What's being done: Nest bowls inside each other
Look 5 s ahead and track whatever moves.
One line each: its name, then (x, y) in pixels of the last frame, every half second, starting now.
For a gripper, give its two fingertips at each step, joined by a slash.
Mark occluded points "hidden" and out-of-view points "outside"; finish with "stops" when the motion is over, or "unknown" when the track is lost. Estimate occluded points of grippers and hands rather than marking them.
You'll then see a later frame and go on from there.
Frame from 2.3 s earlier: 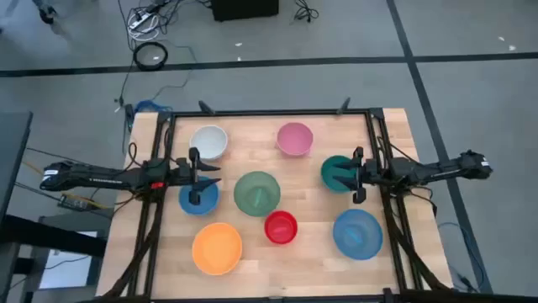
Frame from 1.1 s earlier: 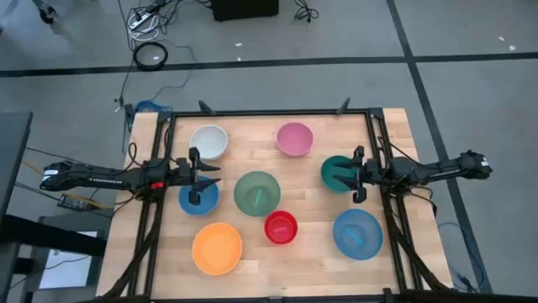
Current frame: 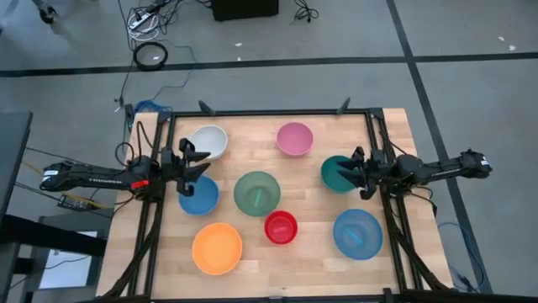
translucent blue bowl: (357, 234) (357, 234) (357, 234) (357, 234) (357, 234) (357, 234) (355, 233) (350, 231) (319, 220) (279, 201) (263, 192)
robot's right gripper: (338, 173)/(336, 165) (346, 190)/(348, 184) (366, 215)/(370, 209) (368, 212)/(372, 205) (359, 212)/(363, 205) (360, 216)/(363, 209) (359, 214)/(362, 207) (354, 210)/(354, 210) (332, 202)/(332, 202) (279, 173)/(279, 173) (268, 170)/(268, 170)

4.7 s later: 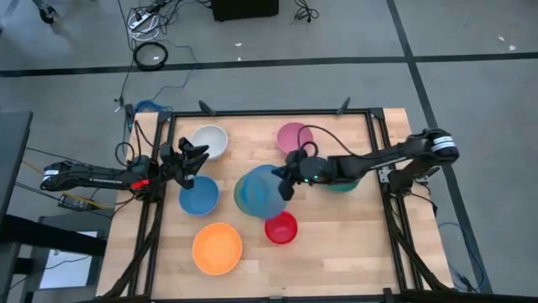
robot's left gripper: (208, 147)/(208, 155) (208, 147)/(208, 155) (208, 147)/(208, 155) (208, 147)/(208, 155) (208, 147)/(208, 155) (209, 149)/(208, 156) (220, 155)/(222, 162) (211, 182)/(215, 189) (216, 183)/(220, 190) (213, 198)/(216, 206) (205, 224)/(206, 232)
robot's right gripper: (271, 171)/(271, 171) (268, 170)/(268, 170) (265, 174)/(268, 170) (269, 172)/(272, 167) (278, 179)/(281, 175) (281, 173)/(284, 168) (318, 161)/(321, 157) (325, 170)/(328, 166) (340, 176)/(344, 173) (346, 186)/(350, 182) (347, 190)/(351, 187)

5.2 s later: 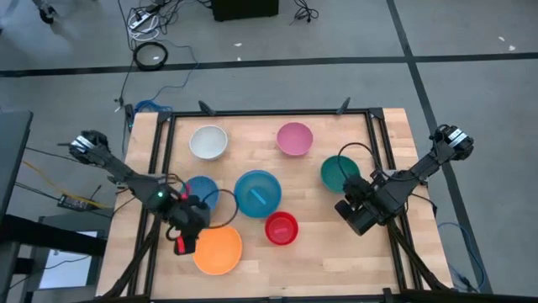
orange bowl: (217, 248) (213, 254) (210, 259) (221, 243) (254, 198) stops
teal bowl: (340, 173) (340, 173) (340, 173) (340, 173) (340, 173) (340, 173) (340, 173) (340, 173) (340, 173) (338, 173) (318, 172)
robot's left gripper: (199, 228)/(198, 238) (203, 232)/(203, 241) (204, 235)/(204, 240) (227, 229)/(227, 230) (249, 175)/(249, 175) (252, 173)/(253, 180) (248, 172)/(251, 181) (220, 160)/(223, 168) (215, 159)/(218, 167) stops
robot's right gripper: (346, 190)/(350, 186) (346, 190)/(350, 187) (346, 190)/(350, 187) (345, 188)/(348, 185) (344, 187)/(348, 183) (343, 188)/(346, 185) (347, 181)/(350, 178) (336, 182)/(344, 175) (319, 181)/(328, 174) (321, 190)/(329, 182) (326, 187)/(326, 187)

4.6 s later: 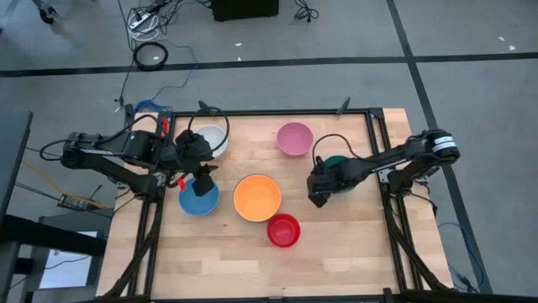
teal bowl: (338, 173) (314, 172) (289, 171) (270, 180) (262, 188) (258, 195) stops
robot's left gripper: (215, 159)/(218, 167) (207, 157)/(211, 165) (197, 164)/(201, 171) (189, 174)/(194, 182) (187, 180)/(191, 187) (192, 190)/(196, 198) (195, 205)/(198, 212) (196, 210)/(198, 218) (198, 216)/(199, 224) (200, 215)/(201, 223) (206, 219)/(206, 219)
robot's right gripper: (322, 190)/(329, 183) (327, 185)/(327, 185) (276, 189)/(276, 189) (259, 201)/(259, 201) (259, 210)/(260, 204) (273, 204)/(276, 194) (292, 185)/(297, 176) stops

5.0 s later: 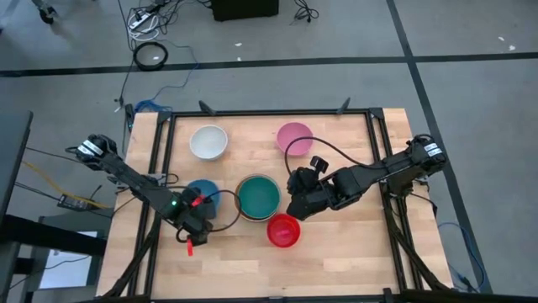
opaque blue bowl: (201, 199) (220, 197) (239, 194) (255, 192) (256, 193) stops
robot's left gripper: (206, 219)/(206, 219) (228, 205)/(228, 206) (251, 208)/(251, 208) (252, 213)/(252, 215) (241, 202)/(241, 207) (216, 184)/(217, 189) (208, 171)/(209, 175) stops
robot's right gripper: (290, 187)/(295, 178) (301, 171)/(307, 163) (308, 162)/(315, 155) (311, 161)/(317, 154) (311, 153)/(318, 146) (293, 141)/(298, 134) (292, 146)/(296, 139) (290, 154)/(294, 148) (289, 158)/(293, 151) (290, 163)/(293, 158) (288, 160)/(288, 159)

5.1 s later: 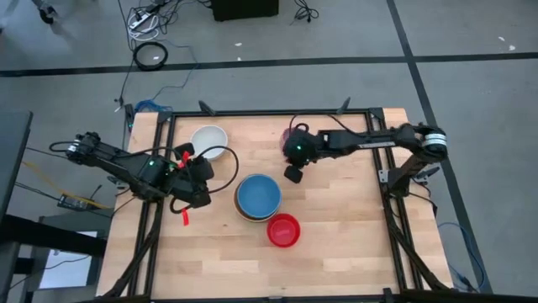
pink bowl: (296, 143) (268, 173) (263, 187) (258, 195) stops
robot's left gripper: (208, 168)/(210, 172) (207, 159)/(209, 163) (202, 148)/(204, 152) (202, 156)/(204, 160) (204, 149)/(205, 153) (205, 149)/(205, 153) (207, 157)/(206, 161) (211, 158)/(210, 161) (212, 160)/(212, 162) (212, 162)/(212, 162) (212, 172)/(212, 173)
robot's right gripper: (286, 162)/(286, 162) (265, 194)/(265, 194) (261, 206)/(261, 202) (263, 217)/(263, 205) (263, 213)/(264, 201) (279, 196)/(281, 184) (288, 198)/(291, 186) stops

